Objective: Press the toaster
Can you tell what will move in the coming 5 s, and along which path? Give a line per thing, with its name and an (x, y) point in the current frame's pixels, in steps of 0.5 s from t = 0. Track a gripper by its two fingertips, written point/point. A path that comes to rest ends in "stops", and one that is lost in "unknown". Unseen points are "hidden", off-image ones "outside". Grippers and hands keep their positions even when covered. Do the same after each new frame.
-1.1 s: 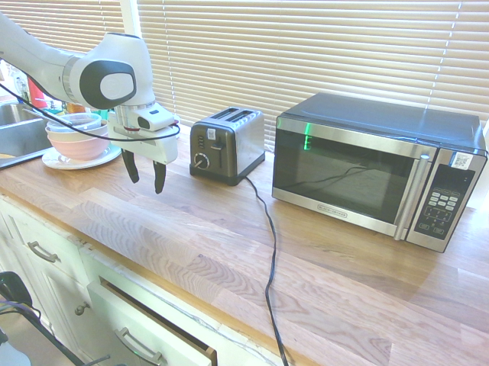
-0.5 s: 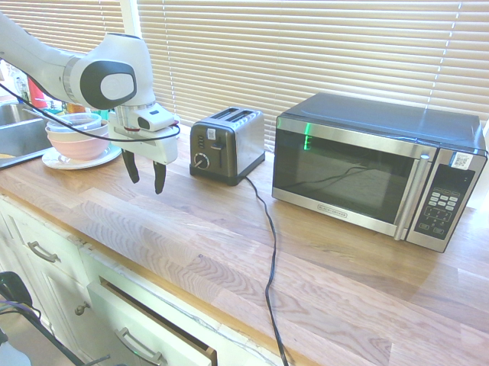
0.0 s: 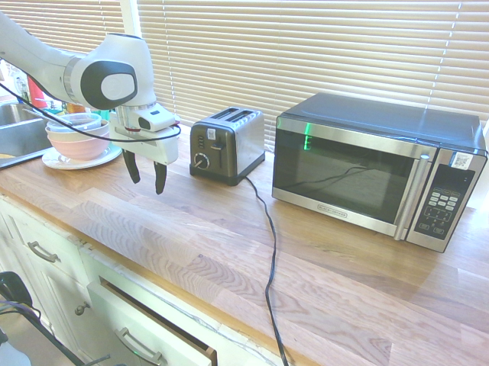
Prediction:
gripper: (159, 189)/(137, 179) (184, 160)/(162, 151) (204, 146)/(183, 139) (221, 136)/(201, 129) (222, 128)/(201, 122) (224, 129)/(203, 123) (223, 128)/(203, 122) (218, 131)/(212, 129) (216, 135)/(216, 134) stops

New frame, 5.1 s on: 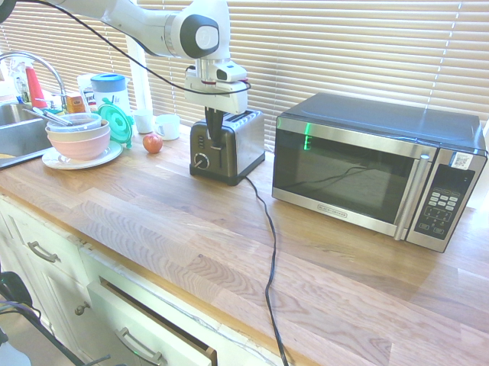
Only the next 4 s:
toaster lever: (216, 147) (217, 159) stops
gripper: (216, 137)/(216, 137) (218, 153)/(218, 153) (218, 154)/(218, 154) (217, 156)/(217, 156) (216, 156)/(216, 156) (216, 156)/(216, 156) (216, 159)/(216, 159) (210, 181)/(210, 181) (215, 183)/(195, 170)

